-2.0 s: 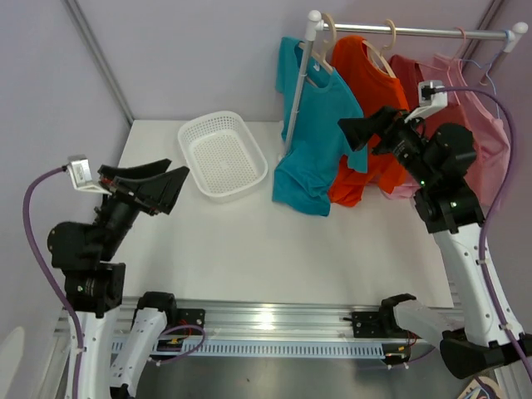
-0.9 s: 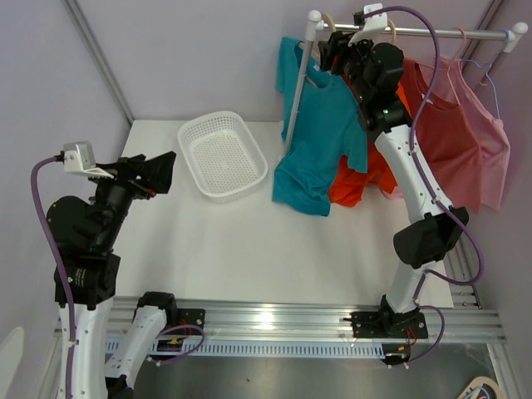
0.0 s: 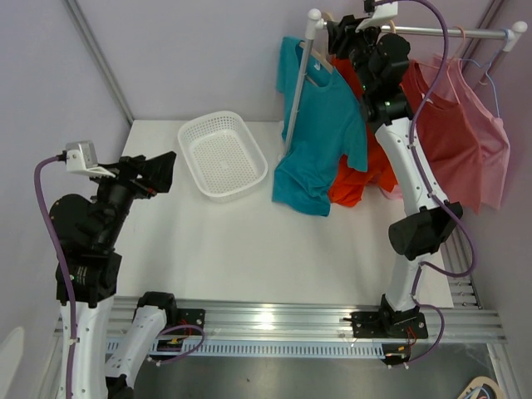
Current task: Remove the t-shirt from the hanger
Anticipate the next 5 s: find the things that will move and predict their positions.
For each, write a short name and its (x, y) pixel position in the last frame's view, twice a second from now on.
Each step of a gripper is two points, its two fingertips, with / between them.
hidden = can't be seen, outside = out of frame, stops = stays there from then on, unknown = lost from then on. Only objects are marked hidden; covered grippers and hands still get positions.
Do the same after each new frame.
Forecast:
teal t-shirt: (316, 133) (317, 133) (314, 133) (312, 147) (310, 164) (310, 169) (312, 168) (311, 173) (309, 181) (307, 185) (306, 189)
cream plastic hanger: (323, 68) (325, 68) (324, 68) hidden hidden hidden hidden hidden hidden hidden (353, 123)
robot's left gripper: (145, 155)/(173, 150) (145, 156)/(173, 152) (145, 156)/(173, 152) (147, 155)/(175, 151) (187, 150)/(216, 153) (237, 177)/(262, 200) (270, 194)/(289, 226) (303, 204)/(303, 204) (297, 246)/(297, 246) (311, 279)/(311, 279) (296, 188)/(296, 188)
robot's right gripper: (328, 24)/(342, 21) (329, 35)/(336, 34) (331, 35)/(332, 35) (350, 21)/(350, 21) (346, 50)/(346, 50) (356, 89)/(357, 89) (348, 90)/(349, 90) (345, 89)/(345, 89) (380, 82)/(380, 82) (373, 85)/(373, 85) (368, 70)/(368, 70)

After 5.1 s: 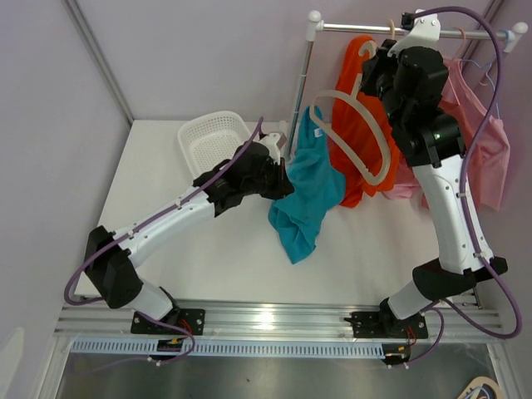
teal t-shirt: (306, 190) (301, 191) (278, 171) (245, 145) (217, 124) (221, 153) (227, 161) stops
dusty red t-shirt: (426, 140) (417, 141) (416, 142) (412, 143) stops
cream plastic hanger: (353, 123) (344, 102) (344, 97) (345, 87) (343, 83) (339, 85) (341, 78) (340, 77) (336, 80) (336, 80) (331, 79)
robot's left gripper: (293, 190)/(293, 190) (276, 166)/(276, 166) (258, 109)/(258, 109) (214, 39)/(214, 39) (170, 1)/(170, 1) (191, 101)/(204, 92) (195, 97)/(221, 84) (209, 91)/(241, 84) (211, 87)/(244, 82) (222, 90)/(255, 88) (224, 92)/(258, 91)
robot's right gripper: (368, 63)/(368, 63) (350, 49)/(351, 49) (352, 42)/(352, 42) (357, 24)/(358, 24) (351, 27)/(351, 27) (327, 39)/(352, 39) (385, 35)/(408, 39) (387, 49)/(403, 51) (387, 52)/(387, 52) stops

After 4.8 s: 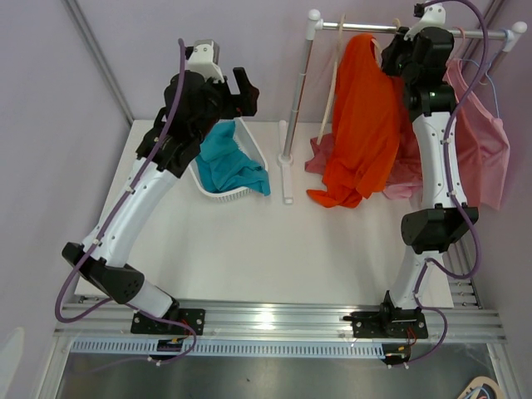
orange t-shirt: (363, 126) (364, 126) (363, 129) (368, 141) (354, 170) (348, 187) (347, 204) (346, 218) (338, 211) (334, 214) (300, 173)
beige plastic hanger: (382, 67) (382, 67) (381, 69) (396, 76) hidden hidden hidden (388, 153) (390, 156) (387, 161) (372, 117)
robot's left gripper: (224, 91)/(257, 91) (226, 90)/(260, 91) (236, 94)/(271, 99) (243, 95)/(280, 109) (314, 192)/(336, 228) (343, 209)/(358, 234) (348, 261)/(348, 261) (346, 279)/(346, 279) (335, 201)/(335, 201) (338, 205)/(338, 205) (262, 77)/(262, 77)
robot's right gripper: (384, 53)/(387, 53) (385, 49)/(385, 49) (383, 51)/(383, 51) (401, 57)/(401, 57) (387, 105)/(387, 105) (390, 108)/(391, 109) (416, 104)/(416, 104) (405, 110)/(405, 110) (401, 113)/(401, 113) (393, 120)/(393, 120) (373, 71)/(373, 71)

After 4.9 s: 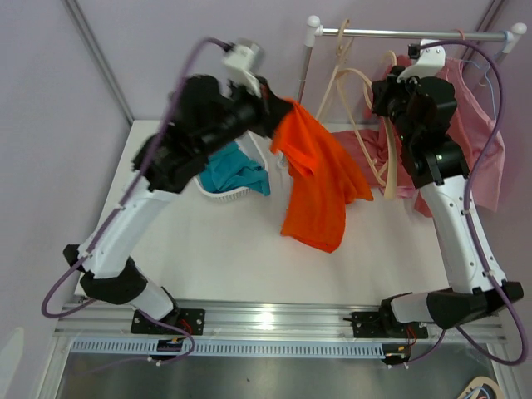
orange t-shirt: (319, 176) (221, 162) (222, 125) (230, 139) (236, 157) (236, 168) stops
cream plastic hanger: (331, 83) (321, 83) (323, 86) (324, 86) (323, 85) (320, 84) stops
beige plastic hanger: (372, 125) (368, 88) (366, 85) (366, 87) (373, 89) (389, 86) (397, 82) (397, 82) (394, 83) (398, 87) (396, 89)
pink wire hanger: (444, 81) (444, 81) (444, 81) (444, 81) hidden hidden (444, 81) (444, 81) (444, 81) (436, 76) (444, 66)
robot's left gripper: (294, 106)/(294, 106) (221, 47)/(221, 47) outside (194, 21)/(194, 21) (197, 95)/(197, 95) (199, 141)/(223, 127) (206, 104)/(236, 92) (206, 95)/(238, 85) (205, 91)/(237, 82) (204, 92)/(236, 84) (197, 89)/(232, 82)
robot's right gripper: (376, 83)/(376, 83) (370, 44)/(370, 44) (368, 45)/(368, 45) (366, 53)/(366, 53) (365, 57)/(385, 58) (446, 48)/(484, 61) (465, 70)/(496, 80) (443, 79)/(462, 84) (440, 72)/(448, 74) (434, 68)/(434, 68) (444, 55)/(444, 55)

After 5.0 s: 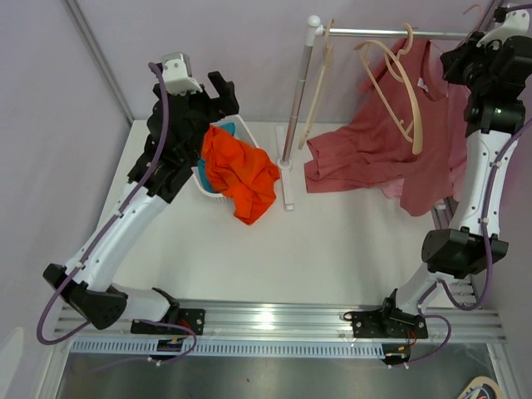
dusty red t-shirt: (397, 138) (386, 158) (375, 179) (371, 185) (368, 188) (364, 202) (362, 208) (361, 206) (360, 205) (361, 203) (335, 200)
beige plastic hanger: (396, 89) (390, 86) (385, 84) (383, 83) (387, 85) (392, 88) (395, 89) (394, 89) (394, 89) (392, 88) (385, 86)
pink wire hanger: (445, 65) hidden hidden hidden (409, 163) (411, 163) (412, 163) (414, 164) (417, 166) (426, 155) (434, 117)
robot's left gripper: (196, 90)/(231, 83) (232, 129)/(268, 138) (324, 216)/(340, 251) (366, 230)/(378, 266) (382, 231)/(382, 231) (373, 291)/(373, 291) (367, 229)/(367, 229) (365, 227)/(365, 227) (365, 206)/(365, 206) (359, 197)/(359, 197) (307, 189)/(307, 189)
robot's right gripper: (445, 56)/(445, 56) (440, 113)/(440, 113) (447, 135)/(447, 135) (439, 135)/(439, 135) (436, 133)/(436, 133) (427, 132)/(427, 132) (430, 127)/(430, 127) (448, 115)/(448, 115) (435, 125)/(435, 125) (448, 123)/(448, 123) (438, 89)/(438, 89)

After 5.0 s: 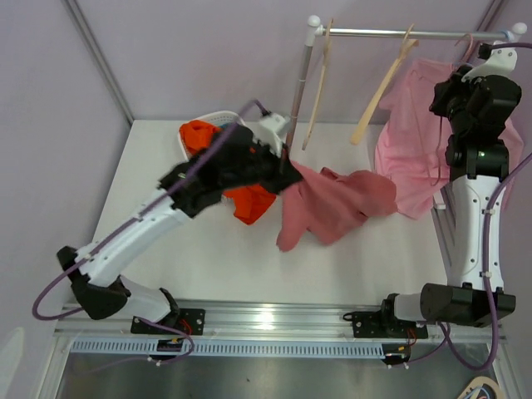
dusty red t-shirt: (332, 199) (243, 190) (225, 160) (227, 166) (229, 175) stops
beige plastic hanger: (385, 86) (383, 85) (397, 89) (383, 88) (379, 88) (382, 90) stops
pink wire hanger: (434, 113) (429, 84) (419, 77) (403, 78) (412, 77) (416, 81) stops
robot's left gripper: (302, 178)/(302, 178) (235, 77)/(235, 77) (212, 28)/(212, 28) (202, 45)/(202, 45) (204, 108)/(224, 94) (198, 84)/(225, 73) (195, 85)/(225, 77) (199, 83)/(229, 76) (204, 86)/(234, 80) stops
robot's right gripper: (438, 86)/(438, 86) (430, 55)/(430, 55) (420, 54)/(420, 54) (403, 57)/(403, 57) (413, 61)/(445, 67) (462, 65)/(498, 77) (475, 72)/(503, 83) (476, 72)/(493, 78) (466, 67)/(483, 74) (474, 62)/(497, 70) (487, 60)/(510, 68)

